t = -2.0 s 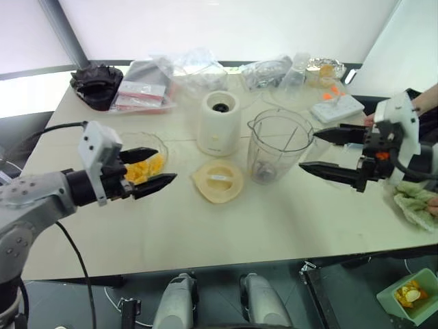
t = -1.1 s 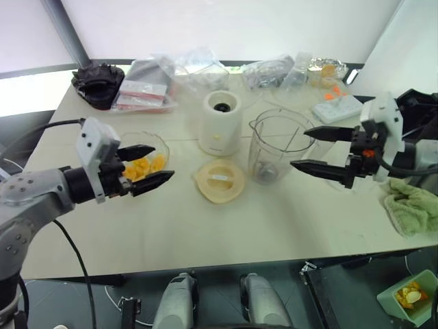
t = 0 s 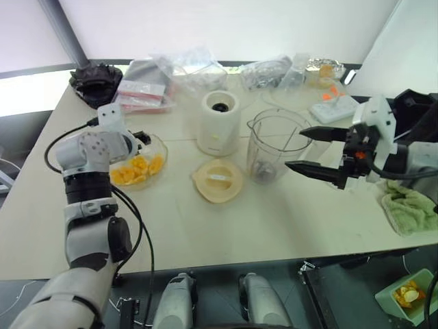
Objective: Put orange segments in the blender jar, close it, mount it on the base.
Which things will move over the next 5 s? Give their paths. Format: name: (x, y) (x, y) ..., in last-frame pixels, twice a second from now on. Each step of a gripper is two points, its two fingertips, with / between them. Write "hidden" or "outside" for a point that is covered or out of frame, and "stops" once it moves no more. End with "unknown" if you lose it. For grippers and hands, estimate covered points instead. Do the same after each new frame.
orange segment: (140, 164) (140, 164) (140, 164) (140, 164) (140, 163) (139, 157) (134, 153) (131, 141) (139, 135) (139, 150) (150, 137)
left gripper: (150, 139)/(132, 136) (149, 150)/(130, 146) (150, 156)/(131, 151) (153, 163)/(133, 157) (146, 164)/(136, 158) (141, 160)/(135, 156) (136, 153)/(131, 151) (130, 127)/(126, 133) (136, 123)/(133, 129) (138, 139)/(134, 144) (148, 123)/(144, 128)

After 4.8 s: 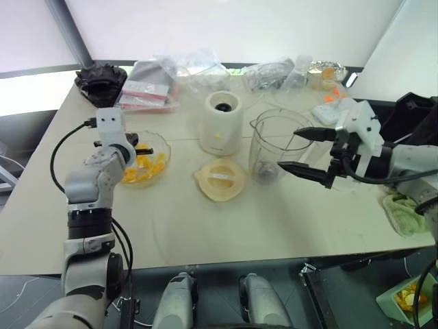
orange segment: (141, 148) (164, 120) (186, 91) (222, 60) (276, 94) (280, 147) (267, 172) (268, 172) (266, 172) (263, 172) (262, 171)
left gripper: (138, 136)/(135, 142) (162, 103)/(159, 108) (187, 70)/(183, 74) (229, 33)/(223, 33) (292, 68)/(283, 65) (312, 110)/(299, 93) (287, 111)/(272, 90) (232, 134)/(220, 117) (226, 194)/(215, 171) (229, 194)/(217, 171) (230, 192)/(217, 169)
right gripper: (276, 163)/(293, 133) (278, 164)/(295, 134) (279, 166)/(297, 135) (283, 167)/(303, 136) (294, 179)/(324, 153) (300, 186)/(334, 163) (302, 189)/(337, 167) (325, 186)/(362, 173) (365, 184)/(395, 185) (372, 183)/(400, 179) (372, 179)/(399, 173)

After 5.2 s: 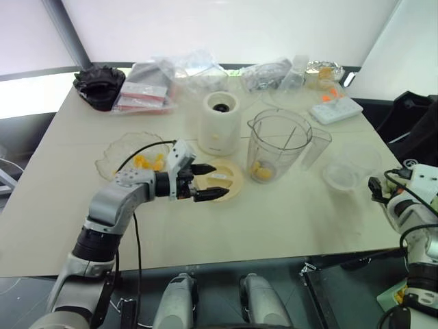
translucent measuring cup: (352, 167) (352, 167) (355, 170) (350, 170) (361, 152) (384, 121) (385, 92) (361, 88) (347, 93) (334, 103) (330, 108)
left gripper: (230, 191)/(217, 169) (229, 190)/(216, 167) (230, 190)/(217, 167) (232, 187)/(219, 165) (234, 180)/(220, 158) (238, 177)/(224, 155) (240, 177)/(226, 155) (241, 175)/(226, 154) stops
right gripper: (370, 178)/(397, 171) (370, 176)/(392, 169) (375, 174)/(383, 171) (370, 174)/(377, 172) (382, 159)/(388, 157) (405, 127)/(411, 123) (415, 85)/(420, 81) (396, 75)/(400, 71) (378, 81)/(383, 76) (360, 91)/(364, 87) (352, 98)/(357, 93)

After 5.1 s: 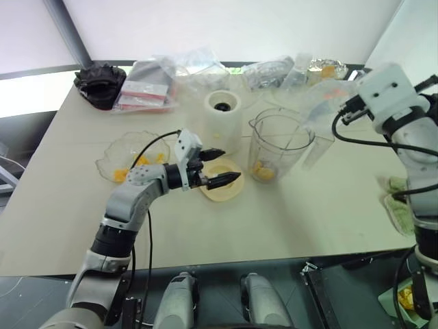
translucent measuring cup: (329, 108) (357, 100) (376, 105) (367, 129) (358, 152) (354, 162) (353, 161) (354, 161) (360, 164) stops
left gripper: (242, 173)/(226, 152) (241, 175)/(225, 153) (240, 176)/(225, 154) (240, 176)/(224, 154) (239, 177)/(224, 155) (238, 178)/(224, 156) (232, 178)/(218, 155) (219, 176)/(210, 156) (213, 175)/(213, 160) (224, 181)/(224, 166) (224, 187)/(224, 173)
right gripper: (351, 99)/(356, 95) (380, 97)/(386, 93) (398, 108)/(404, 104) (389, 134)/(396, 130) (380, 160)/(387, 157) (373, 175)/(387, 169) (364, 185)/(390, 179) (347, 193)/(377, 189) (318, 193)/(347, 182) (323, 200)/(353, 191) (325, 196)/(358, 186)

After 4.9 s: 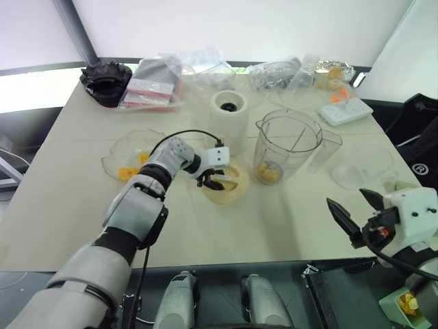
orange segment: (268, 173) (268, 173) (268, 173) (267, 174) (266, 174) (266, 174) (265, 174) (259, 174) (247, 177) (239, 184) (237, 185)
clear blender jar: (285, 146) (285, 146) (285, 146) (284, 146) (281, 146) (281, 146) (278, 145) (263, 144) (254, 147) (254, 155) (249, 157)
cream blender lid: (225, 182) (224, 182) (222, 179) (216, 165) (210, 165) (208, 158) (210, 133) (239, 59) (262, 68) (257, 74) (255, 89)
translucent measuring cup: (362, 166) (362, 166) (362, 166) (361, 165) (356, 163) (356, 163) (355, 163) (352, 161) (349, 160) stops
green cloth: (417, 209) (417, 209) (417, 209) (416, 208) (412, 206) (412, 206) (412, 206) (411, 205) (407, 201) stops
left gripper: (224, 188)/(224, 173) (224, 182)/(223, 176) (223, 180)/(221, 174) (217, 166)/(214, 159) (211, 166)/(207, 159) (209, 160)/(205, 153) (209, 135)/(204, 126) (237, 61)/(229, 48) (259, 70)/(252, 56) (254, 76)/(247, 62) (253, 91)/(247, 78)
right gripper: (326, 198)/(359, 188) (320, 187)/(353, 178) (313, 175)/(344, 170) (312, 166)/(340, 162) (308, 155)/(334, 151) (303, 153)/(327, 148) (303, 149)/(320, 145) (291, 147)/(313, 144) (282, 152)/(304, 148) (283, 157)/(294, 152) (279, 155)/(288, 152)

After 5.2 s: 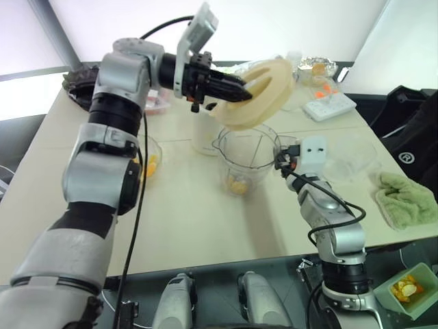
orange segment: (237, 186) (237, 188) (235, 190) (234, 191) (234, 191) (233, 191) (232, 193) (229, 194) (234, 184) (229, 119) (204, 58)
clear blender jar: (247, 158) (245, 160) (242, 162) (242, 163) (242, 163) (242, 164) (239, 164) (235, 164) (240, 152) (237, 82) (211, 17)
cream blender lid: (255, 95) (244, 125) (242, 144) (242, 147) (242, 148) (242, 149) (238, 148) (232, 143) (237, 127) hidden hidden
left gripper: (253, 97)/(247, 84) (245, 126)/(241, 114) (244, 144)/(243, 134) (244, 147)/(244, 137) (244, 148)/(243, 139) (245, 149)/(243, 140) (238, 142)/(234, 133) (227, 129)/(219, 120) (208, 123)/(197, 115) (190, 144)/(180, 138) (195, 158)/(183, 152)
right gripper: (278, 155)/(286, 151) (275, 156)/(284, 152) (273, 158)/(282, 153) (273, 159)/(282, 155) (273, 159)/(282, 155) (273, 160)/(282, 156) (270, 157)/(280, 153) (266, 151)/(277, 147) (272, 135)/(283, 131) (273, 64)/(282, 62) (252, 0)/(260, 0)

